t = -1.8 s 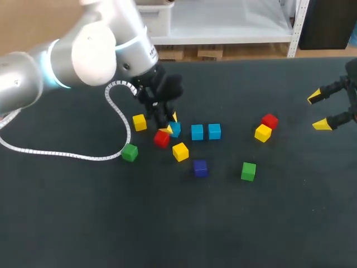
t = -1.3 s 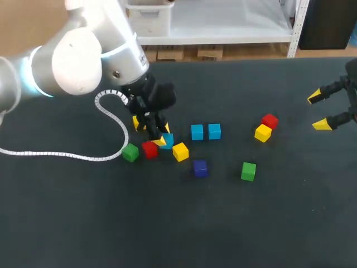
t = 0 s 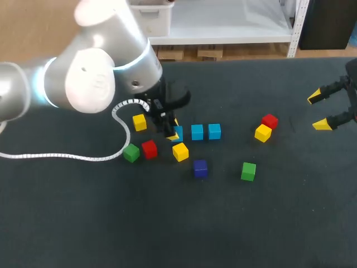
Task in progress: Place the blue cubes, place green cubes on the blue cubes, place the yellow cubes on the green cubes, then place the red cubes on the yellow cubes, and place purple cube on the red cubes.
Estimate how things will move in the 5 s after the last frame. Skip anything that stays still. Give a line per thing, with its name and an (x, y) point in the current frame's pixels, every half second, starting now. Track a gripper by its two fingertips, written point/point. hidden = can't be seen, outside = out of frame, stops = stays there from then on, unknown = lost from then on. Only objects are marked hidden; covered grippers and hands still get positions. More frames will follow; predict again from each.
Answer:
robot's left gripper: (175, 128)/(175, 137) (177, 127)/(177, 136) (177, 128)/(177, 136) (179, 128)/(179, 136) (178, 128)/(179, 136) (179, 130)/(179, 138) (177, 129)/(178, 137) (177, 128)/(178, 142) (177, 121)/(178, 145) (164, 114)/(166, 138) (141, 117)/(133, 144)

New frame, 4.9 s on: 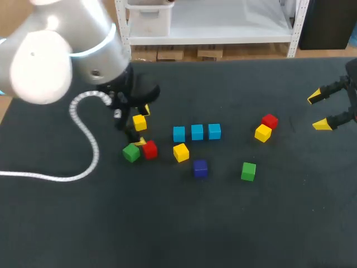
green cube: (131, 153) (131, 153) (131, 153) (131, 153) (131, 153) (132, 148) (139, 132) (161, 119) (179, 120) (183, 121) (185, 123)
robot's left gripper: (146, 115)/(142, 142) (132, 120)/(111, 146) (141, 136)/(115, 157) (143, 140)/(120, 159) (141, 144)/(121, 161) (135, 148)/(127, 155) (135, 123)/(131, 132) (163, 115)/(162, 124) (180, 116)/(180, 124) (186, 118)/(186, 126) (185, 121)/(186, 129)

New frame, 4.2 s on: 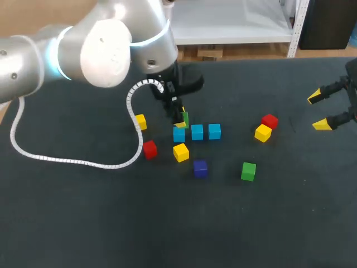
robot's left gripper: (182, 116)/(182, 124) (186, 120)/(187, 128) (185, 121)/(186, 129) (187, 121)/(187, 129) (186, 121)/(186, 129) (187, 121)/(187, 129) (187, 113)/(188, 135) (167, 94)/(163, 119) (131, 91)/(124, 118) (99, 89)/(92, 115) (98, 87)/(90, 113)
robot's right gripper: (314, 126)/(310, 102) (314, 126)/(310, 102) (314, 126)/(310, 102) (314, 126)/(310, 102) (314, 126)/(310, 102) (314, 126)/(310, 102) (314, 126)/(310, 102) (314, 126)/(310, 102) (314, 126)/(310, 102) (314, 126)/(310, 102) (302, 126)/(291, 100)

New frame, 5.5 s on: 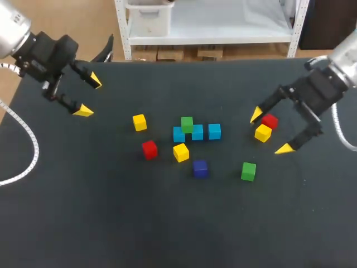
green cube: (248, 171) (248, 171) (248, 171) (248, 171) (248, 171) (248, 171) (248, 171) (246, 170) (236, 161) (222, 139) (211, 125)
robot's right gripper: (275, 151)/(253, 122) (267, 172)/(235, 152) (268, 172)/(232, 165) (265, 171)/(229, 171) (267, 170)/(232, 163) (264, 175)/(230, 163) (264, 175)/(231, 165) (252, 171)/(240, 168) (243, 161)/(232, 155) (227, 140)/(220, 133) (212, 126)/(211, 117)

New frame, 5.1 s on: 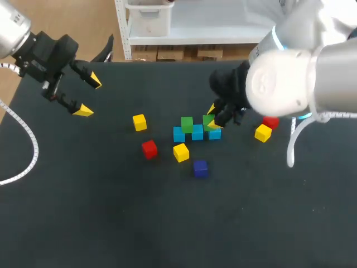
robot's right gripper: (211, 126)/(211, 116) (214, 128)/(215, 118) (211, 125)/(212, 116) (208, 126)/(208, 117) (209, 127)/(209, 118) (208, 127)/(208, 118) (207, 128)/(208, 119) (207, 136)/(208, 111) (233, 129)/(224, 102) (261, 146)/(238, 123) (275, 140)/(247, 122)

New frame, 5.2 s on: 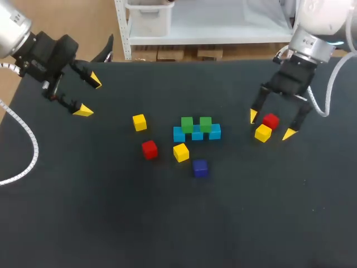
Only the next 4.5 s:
yellow cube: (263, 133) (263, 133) (263, 133) (264, 133) (247, 118) (225, 108) (213, 109) (205, 113) (196, 116) (196, 116)
robot's right gripper: (281, 139)/(253, 123) (283, 137)/(255, 122) (276, 138)/(254, 126) (269, 134)/(260, 129) (253, 118)/(246, 112) (229, 109)/(226, 101) (208, 114)/(208, 105) (201, 120)/(201, 111) stops

